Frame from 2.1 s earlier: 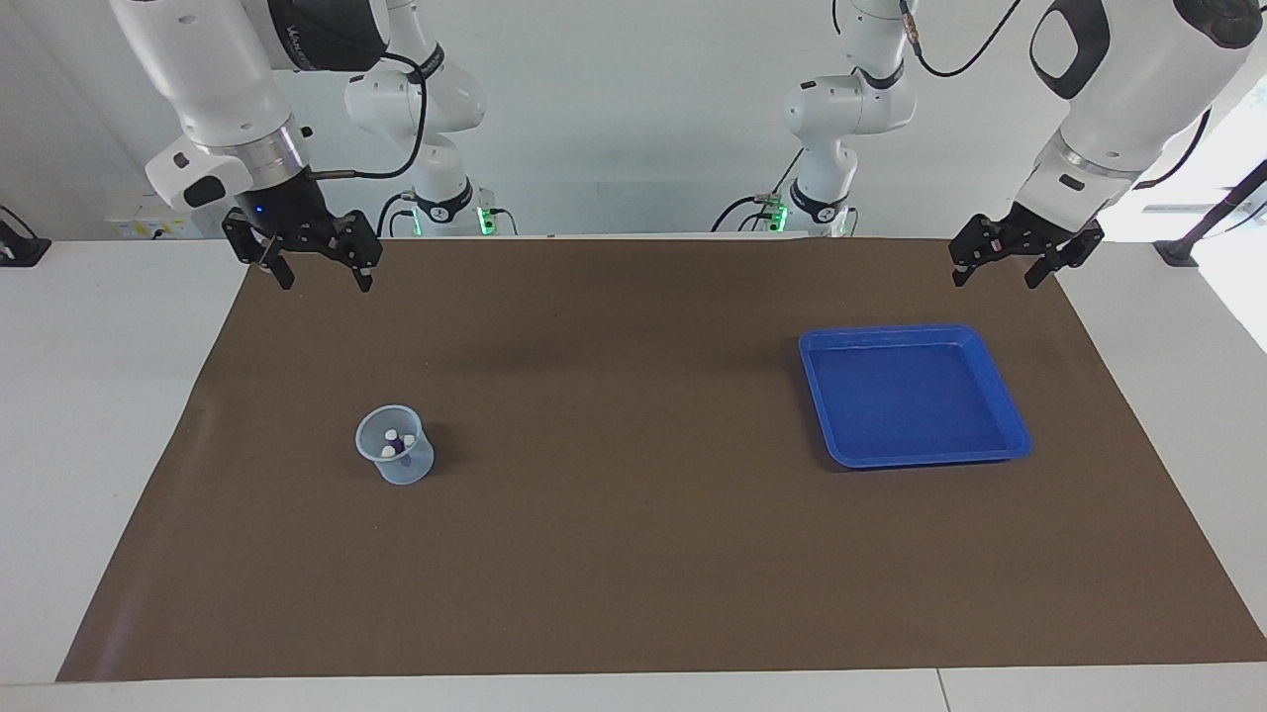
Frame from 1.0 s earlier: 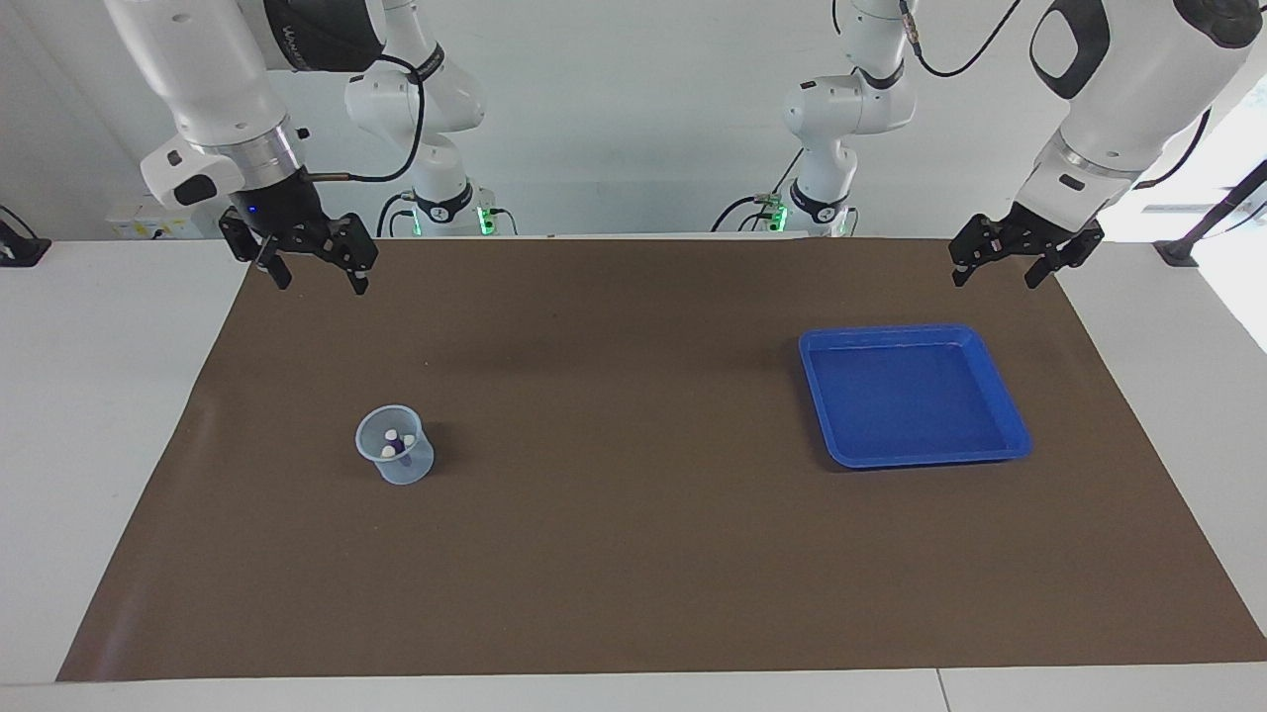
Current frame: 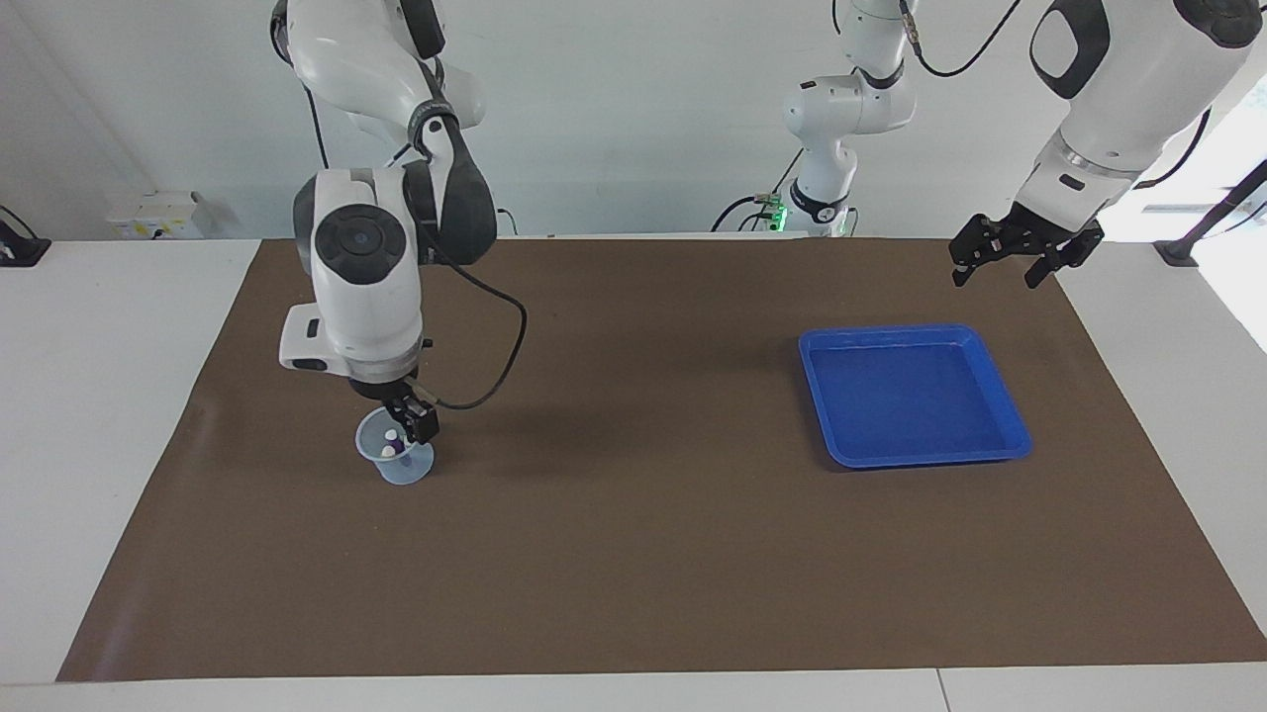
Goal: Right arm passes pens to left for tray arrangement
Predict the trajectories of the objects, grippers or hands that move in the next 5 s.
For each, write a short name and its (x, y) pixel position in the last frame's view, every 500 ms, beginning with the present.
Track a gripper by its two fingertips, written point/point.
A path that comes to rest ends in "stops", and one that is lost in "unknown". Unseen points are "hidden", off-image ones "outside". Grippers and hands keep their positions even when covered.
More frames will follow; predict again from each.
green pen: (398, 453) (398, 453) (398, 453) (398, 453) (398, 453) (398, 450) (402, 428) (419, 358) (538, 338) (653, 300) (706, 282)
robot's left gripper: (963, 280)/(1031, 281) (963, 280)/(1031, 281) (963, 280)/(1031, 281) (963, 280)/(1031, 281) (963, 280)/(1031, 281) (963, 280)/(1031, 281) (963, 280)/(1031, 281) (961, 275)/(1028, 275) (950, 274)/(1013, 272) (886, 275)/(918, 250) (861, 286)/(846, 242)
robot's right gripper: (371, 395)/(416, 440) (404, 416)/(441, 462) (408, 421)/(431, 453) (404, 425)/(422, 452) (399, 427)/(415, 452) (403, 435)/(410, 444) (393, 406)/(399, 417) (422, 319)/(429, 328) (514, 311)/(521, 317) (617, 275)/(624, 278) (692, 257)/(702, 258)

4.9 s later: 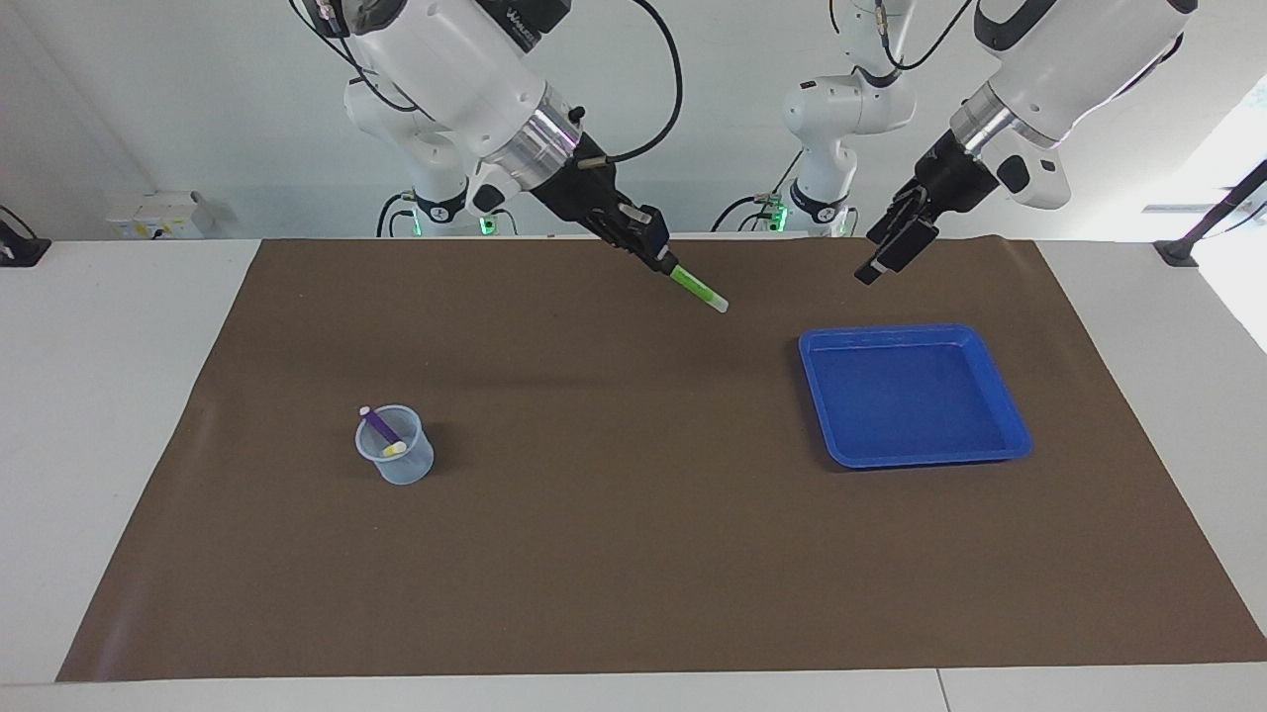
green pen: (695, 287) (739, 269) (763, 259) (764, 259) (765, 259) (769, 256) (770, 255) (780, 260) (856, 290) (893, 328) (895, 372)
robot's left gripper: (862, 283)/(858, 242) (816, 288)/(789, 237) (796, 284)/(767, 234) (783, 280)/(758, 236) (767, 275)/(751, 243) (762, 267)/(757, 258) (763, 267)/(758, 258) (767, 271)/(761, 262) (859, 305)/(854, 298) (889, 335)/(893, 330) (887, 381)/(895, 379)
robot's right gripper: (683, 261)/(692, 263) (722, 238)/(732, 238) (730, 236)/(740, 236) (730, 236)/(740, 236) (730, 236)/(740, 236) (731, 235)/(741, 235) (732, 235)/(742, 235) (694, 251)/(734, 248) (558, 297)/(622, 299) (432, 336)/(498, 338) (384, 396)/(449, 396)

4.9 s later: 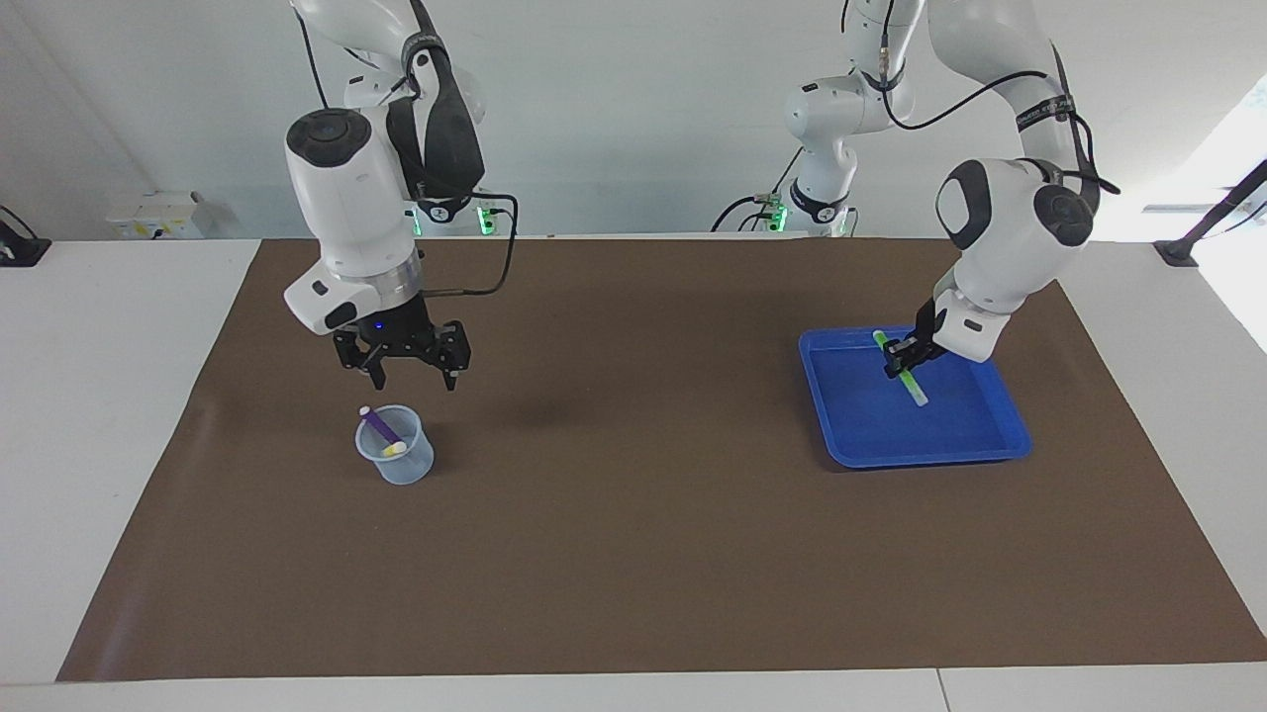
green pen: (901, 368) (881, 384) (873, 394) (865, 403) stops
yellow pen: (394, 453) (394, 453) (394, 453) (394, 453) (394, 453) hidden (396, 445) (396, 445) (396, 445) (391, 440) (385, 405)
robot's left gripper: (894, 373)/(902, 370) (873, 395)/(882, 393) (864, 406)/(873, 405) (858, 408)/(869, 406) (845, 408)/(891, 400) (850, 402)/(899, 394) (867, 369)/(920, 360) (882, 324)/(936, 315) (880, 314)/(935, 306) stops
robot's right gripper: (384, 382)/(449, 383) (378, 428)/(441, 425) (377, 452)/(431, 446) (379, 460)/(415, 456) (392, 462)/(393, 462) (377, 445)/(386, 444) (377, 423)/(429, 418) (385, 423)/(424, 419) (390, 428)/(422, 425) (396, 429)/(408, 428) (374, 391)/(387, 391)

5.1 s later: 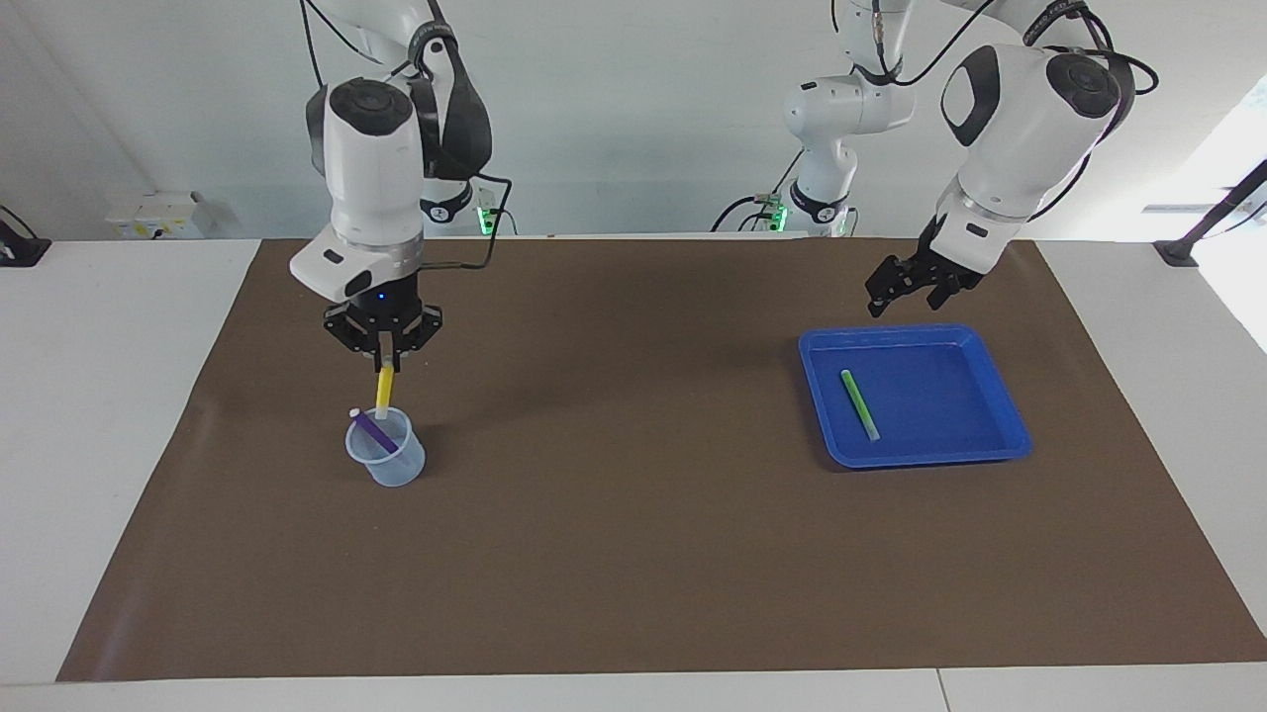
yellow pen: (384, 388) (503, 342) (637, 306) (695, 283) (751, 264) (762, 261) (762, 259) (762, 258) (760, 259) (779, 270) (834, 289)
robot's left gripper: (878, 313)/(933, 305) (870, 311)/(922, 303) (859, 293)/(879, 266) (853, 270)/(832, 226) (804, 268)/(775, 221) (768, 268)/(738, 223) (763, 268)/(741, 236) (765, 267)/(753, 253) (762, 269)/(755, 261) (764, 275)/(757, 267) (797, 286)/(789, 279)
robot's right gripper: (381, 367)/(395, 367) (478, 317)/(489, 315) (602, 284)/(610, 284) (673, 257)/(681, 258) (720, 244)/(728, 247) (725, 242)/(733, 245) (725, 242)/(733, 245) (725, 242)/(733, 244) (723, 247)/(731, 249) (721, 245)/(736, 250) (628, 271)/(678, 279)

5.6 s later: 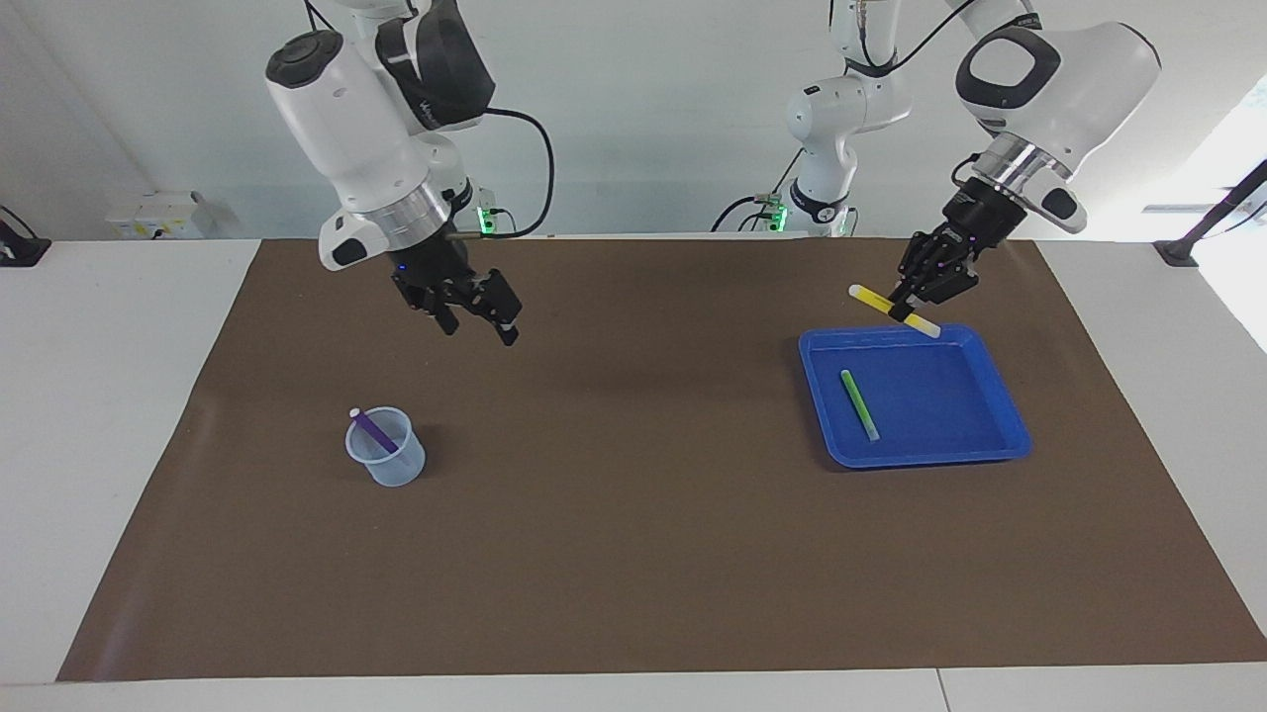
yellow pen: (895, 311) (928, 346) (925, 373) (909, 386) (906, 392) stops
purple pen: (380, 437) (380, 437) (380, 437) (380, 437) (380, 437) (380, 437) (382, 439) (384, 437) (385, 377) (513, 343) (634, 308)
robot's left gripper: (895, 317)/(890, 311) (931, 351)/(934, 347) (920, 375)/(928, 373) (906, 389)/(915, 387) (902, 396)/(911, 394) (891, 397)/(932, 391) (912, 380)/(963, 371) (912, 337)/(952, 320) (896, 292)/(905, 267) (891, 274)/(866, 239) (808, 258)/(781, 223)
robot's right gripper: (457, 330)/(512, 339) (351, 357)/(402, 370) (313, 386)/(358, 402) (324, 397)/(364, 411) (340, 403)/(373, 418) (348, 408)/(375, 421) (359, 417)/(366, 420) (358, 413)/(366, 416) (353, 348)/(361, 350) (493, 316)/(498, 321) (626, 270)/(629, 277)

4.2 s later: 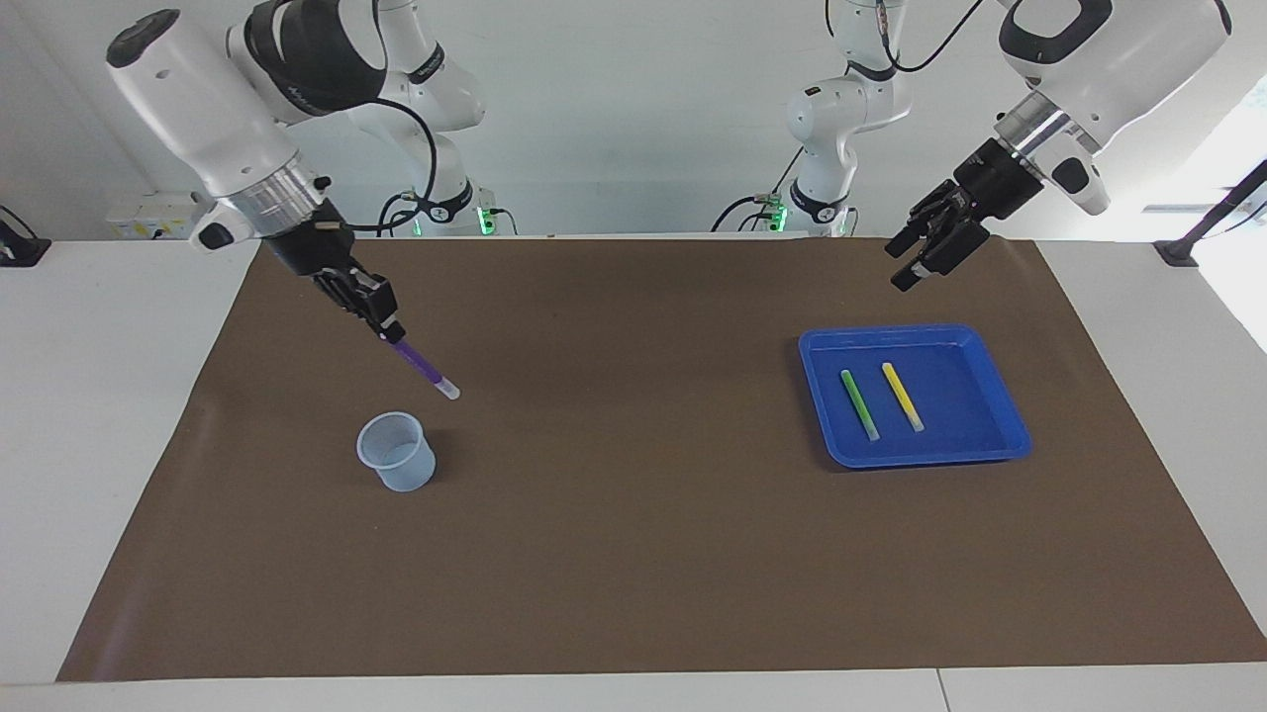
purple pen: (424, 366) (572, 329) (665, 296) (742, 265) (755, 254) (755, 254) (754, 256) (754, 257) (752, 257) (775, 264) (830, 281)
robot's left gripper: (900, 284)/(892, 254) (858, 265)/(832, 229) (771, 250)/(744, 216) (750, 252)/(717, 220) (770, 279)/(736, 248) (767, 281)/(740, 256) (759, 281)/(743, 266) (761, 279)/(755, 273) (761, 279)/(756, 273) (782, 285)/(776, 279) (883, 317)/(880, 311)
robot's right gripper: (390, 335)/(398, 338) (539, 296)/(543, 302) (665, 260)/(669, 266) (711, 230)/(716, 235) (722, 221)/(728, 226) (721, 223)/(727, 228) (720, 224)/(726, 229) (721, 227)/(727, 232) (721, 228)/(727, 233) (674, 236)/(701, 257) (521, 287)/(571, 303)

